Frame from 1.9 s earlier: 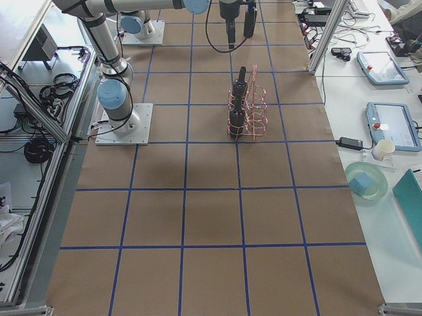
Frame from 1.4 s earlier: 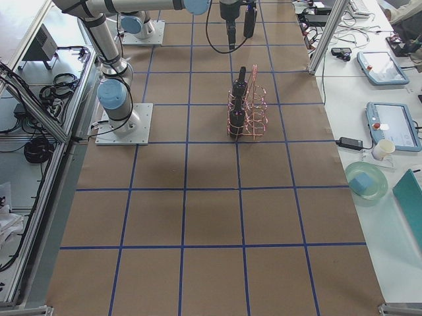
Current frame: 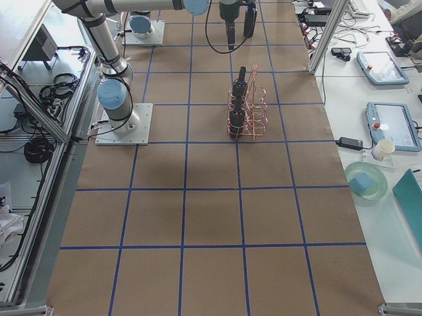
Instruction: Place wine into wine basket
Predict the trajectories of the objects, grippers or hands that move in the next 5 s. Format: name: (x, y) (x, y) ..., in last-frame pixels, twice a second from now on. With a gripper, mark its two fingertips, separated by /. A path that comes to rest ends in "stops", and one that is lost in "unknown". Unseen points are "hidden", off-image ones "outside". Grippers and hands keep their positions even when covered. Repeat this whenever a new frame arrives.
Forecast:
dark wine bottle: (250, 20) (250, 19) (250, 19) (243, 18) (228, 16) (222, 23) (217, 32) (213, 39) stops
robot's left gripper: outside outside/(250, 4) outside/(249, 4) outside outside (210, 4)/(211, 7) (207, 14)/(208, 17) (209, 17)/(210, 20) (209, 15)/(211, 21) outside/(215, 9) outside

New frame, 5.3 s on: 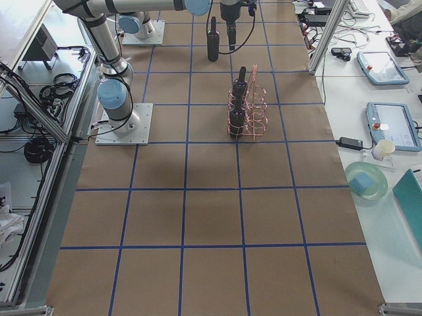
robot's right gripper: (231, 37)/(232, 51) (230, 35)/(231, 48) (225, 19)/(224, 32) (216, 8)/(214, 20) (213, 11)/(209, 22) (214, 13)/(211, 24) (216, 17)/(212, 27) (215, 21)/(212, 28) (214, 23)/(212, 28) (213, 24)/(212, 28) (213, 20)/(212, 24)

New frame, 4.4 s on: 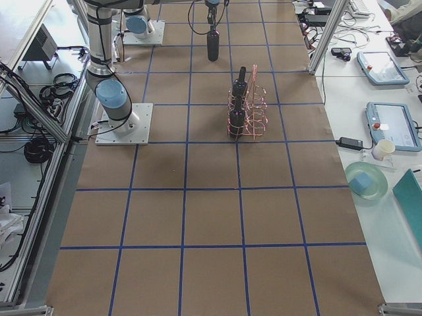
dark wine bottle: (213, 42) (213, 42) (212, 41) (210, 43) (215, 55) (226, 71) (240, 83) (241, 87) (240, 90) (240, 93) (240, 97)
robot's right gripper: (213, 24)/(212, 28) (214, 20)/(212, 24) (215, 20)/(213, 24) (212, 26)/(210, 31) (220, 42)/(219, 48) (234, 55)/(234, 60) (243, 64)/(242, 69) (242, 68)/(242, 73) (241, 70)/(241, 76) (241, 76)/(241, 81) (241, 80)/(240, 85)

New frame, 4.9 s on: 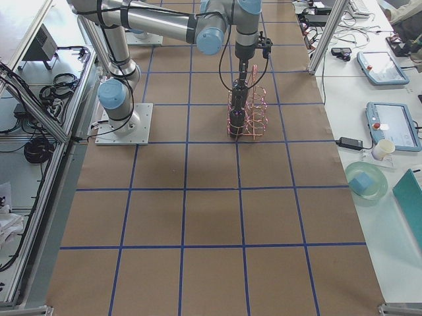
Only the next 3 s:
robot's right gripper: (241, 79)/(241, 85) (240, 81)/(240, 86) (240, 83)/(240, 88) (240, 84)/(240, 89) (243, 71)/(242, 86) (234, 41)/(233, 55) (227, 35)/(226, 48)

